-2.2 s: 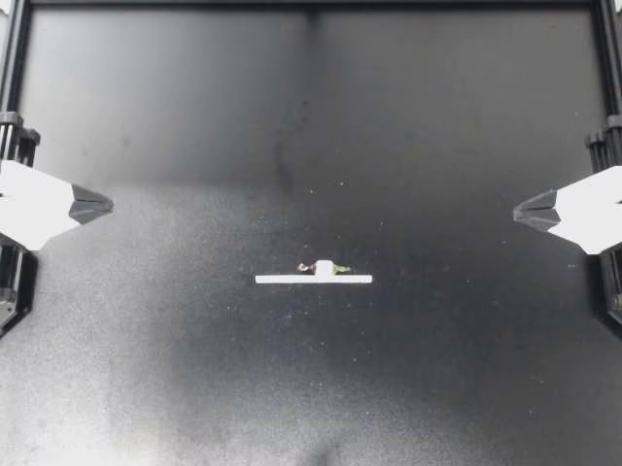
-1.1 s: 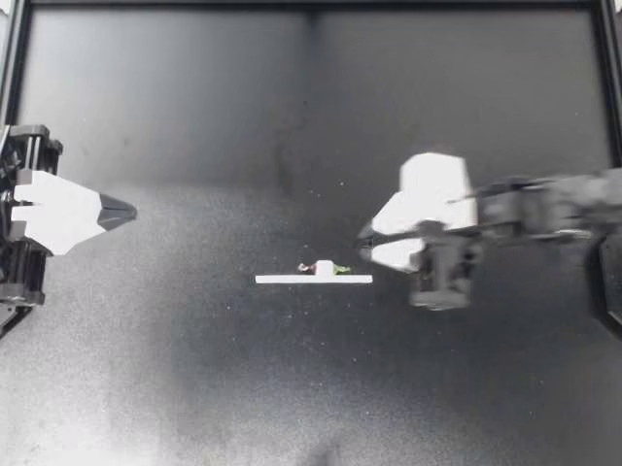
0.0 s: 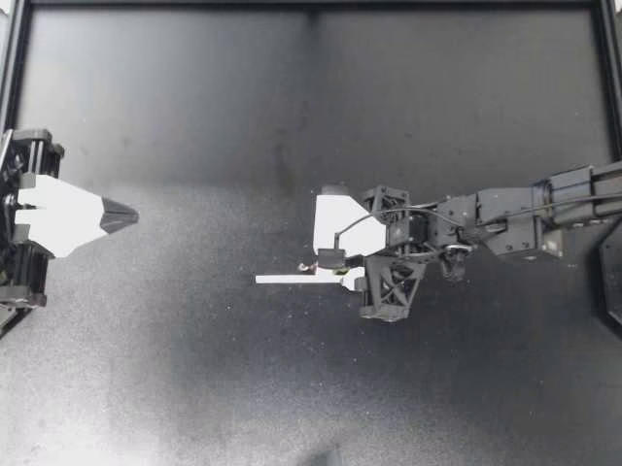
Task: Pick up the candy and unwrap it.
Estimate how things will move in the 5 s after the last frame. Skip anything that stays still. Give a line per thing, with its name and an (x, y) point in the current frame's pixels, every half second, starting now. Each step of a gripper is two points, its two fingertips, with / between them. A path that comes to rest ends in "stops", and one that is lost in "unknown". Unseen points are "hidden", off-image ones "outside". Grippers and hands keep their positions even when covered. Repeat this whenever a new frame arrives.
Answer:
wrapped candy: (324, 268) (324, 268) (316, 245) (306, 240) (297, 235) (290, 232) (290, 233) (291, 232) (293, 232) stops
robot's left gripper: (119, 214)/(119, 215) (121, 217)/(121, 218) (159, 210)/(157, 248) (224, 207)/(223, 259) (253, 206)/(252, 258) (260, 222)/(259, 244) (248, 231)/(248, 231) (248, 225)/(248, 225) (254, 223)/(254, 223) stops
robot's right gripper: (344, 282)/(346, 245) (345, 267)/(345, 263) (338, 242)/(338, 240) (328, 226)/(328, 224) (314, 225)/(315, 223) (312, 228)/(312, 226) (320, 232)/(321, 230) (323, 228)/(323, 226) (326, 233)/(326, 231) (324, 234)/(324, 232) (320, 237)/(321, 229)

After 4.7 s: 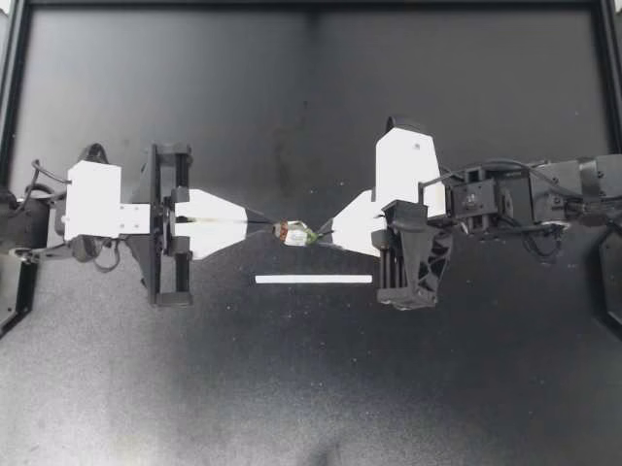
wrapped candy: (295, 233) (295, 236) (294, 243) (291, 249) (291, 249) (290, 249) (290, 248) (290, 240) (291, 235) (292, 236) (295, 240)
robot's left gripper: (256, 221)/(256, 221) (255, 224)/(255, 224) (251, 235)/(251, 235) (250, 235)/(250, 235) (250, 235)/(250, 235) (250, 235)/(250, 235) (246, 233)/(246, 233) (246, 192)/(247, 258) (249, 205)/(251, 257) (272, 205)/(273, 258) (275, 192)/(282, 240)
robot's right gripper: (323, 235)/(323, 233) (322, 262)/(324, 207) (332, 245)/(333, 180) (297, 247)/(301, 194) (292, 250)/(297, 207) (294, 244)/(294, 234) (294, 233)/(294, 233) (293, 228)/(293, 228) (298, 223)/(298, 223) (297, 224)/(297, 224) (297, 237)/(297, 237)

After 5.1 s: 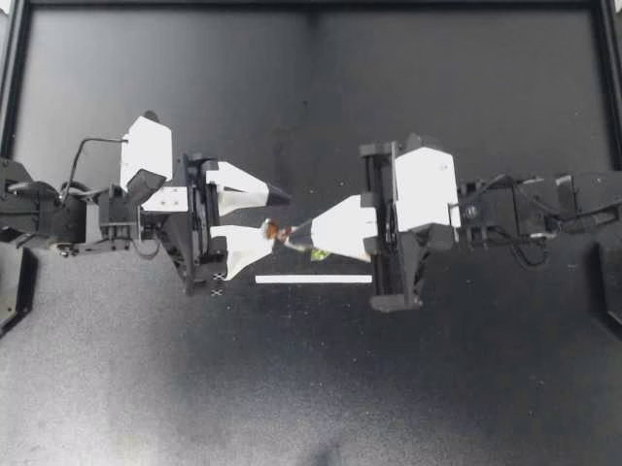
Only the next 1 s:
wrapped candy: (295, 241) (295, 226) (295, 240)
robot's left gripper: (275, 193)/(282, 240) (269, 217)/(269, 271) (280, 194)/(283, 248)
robot's right gripper: (298, 237)/(298, 237) (300, 219)/(300, 219) (299, 236)/(299, 236)

